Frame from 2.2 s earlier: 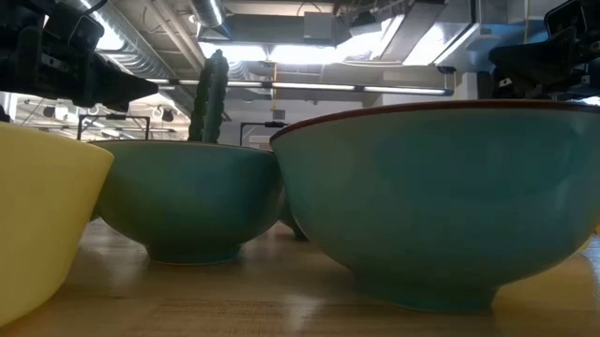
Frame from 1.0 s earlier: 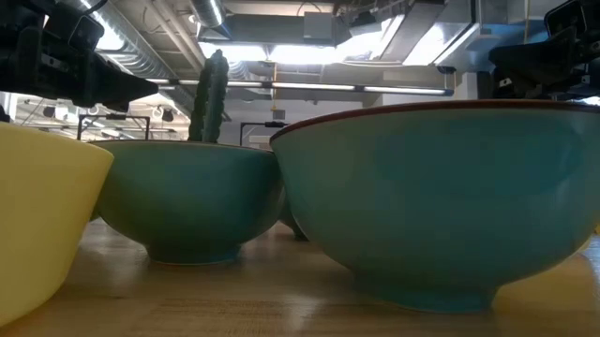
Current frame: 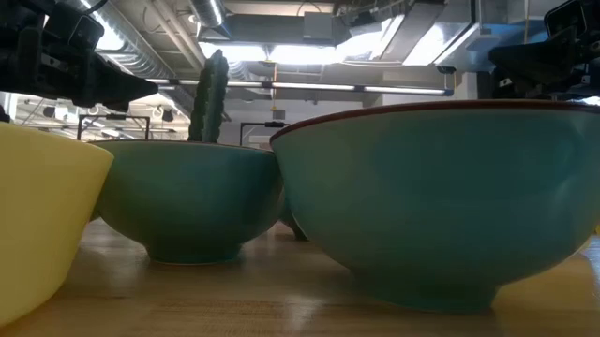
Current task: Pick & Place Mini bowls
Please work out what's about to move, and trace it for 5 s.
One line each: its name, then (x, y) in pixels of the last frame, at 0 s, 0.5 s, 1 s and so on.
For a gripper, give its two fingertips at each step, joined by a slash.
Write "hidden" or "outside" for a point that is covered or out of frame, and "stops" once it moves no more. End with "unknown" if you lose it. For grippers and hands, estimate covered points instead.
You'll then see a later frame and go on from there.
robot's left gripper: (155, 89)/(155, 89) (155, 89)/(155, 89) (155, 89)/(155, 89) (155, 89)/(155, 89) (155, 89)/(155, 89) (155, 89)/(155, 89) (156, 82)/(156, 82) (156, 38)/(156, 37) (153, 8)/(153, 8) (160, 5)/(160, 5) (196, 34)/(196, 34)
robot's right gripper: (488, 45)/(486, 47) (488, 45)/(486, 47) (488, 45)/(486, 47) (520, 37)/(516, 38) (520, 36)/(516, 38) (519, 36)/(516, 38) (519, 36)/(516, 38) (495, 26)/(493, 27) outside (475, 15)/(474, 16) (463, 30)/(463, 31)

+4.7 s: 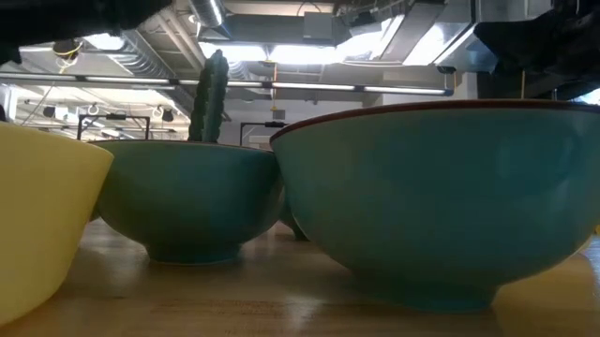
robot's left gripper: (175, 2)/(175, 2) (199, 41)/(199, 41) (198, 51)/(198, 51) (191, 90)/(191, 90) (211, 65)/(211, 65) (203, 130)/(199, 127) (212, 165)/(202, 163) (203, 203)/(191, 204) (200, 203)/(198, 203) (221, 154)/(221, 154) (211, 39)/(211, 39)
robot's right gripper: (471, 22)/(469, 23) (462, 31)/(461, 32) (465, 23)/(464, 23) (464, 21)/(463, 22) (462, 17)/(462, 18) (462, 20)/(461, 21) (462, 21)/(461, 22) (465, 19)/(464, 20) (463, 25)/(462, 26) (462, 30)/(461, 31) (468, 25)/(467, 27)

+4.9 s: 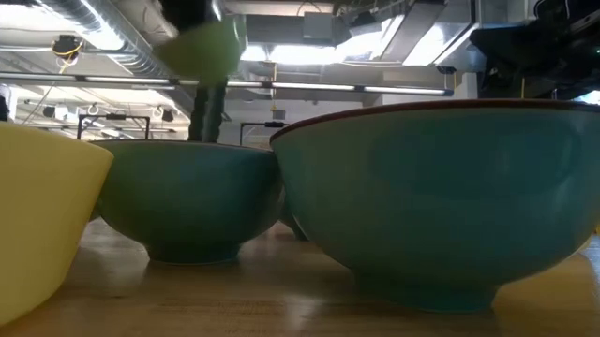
light green mini bowl: (202, 51) (203, 43) (204, 36) (226, 23) (271, 32) (292, 113) (292, 130) stops
robot's left gripper: (215, 61)/(215, 60) (190, 40)/(190, 40) (189, 85)/(189, 84) (207, 30)/(207, 30) (267, 31)/(267, 31) (286, 117)/(286, 117) (284, 122)/(284, 122) (282, 125)/(282, 124) (285, 133)/(285, 132) stops
robot's right gripper: (466, 27)/(465, 28) (467, 31)/(466, 32) (467, 37)/(465, 39) (466, 42)/(465, 43) (466, 49)/(465, 50) (465, 56)/(464, 57) (466, 57)/(464, 58) (466, 51)/(464, 52) stops

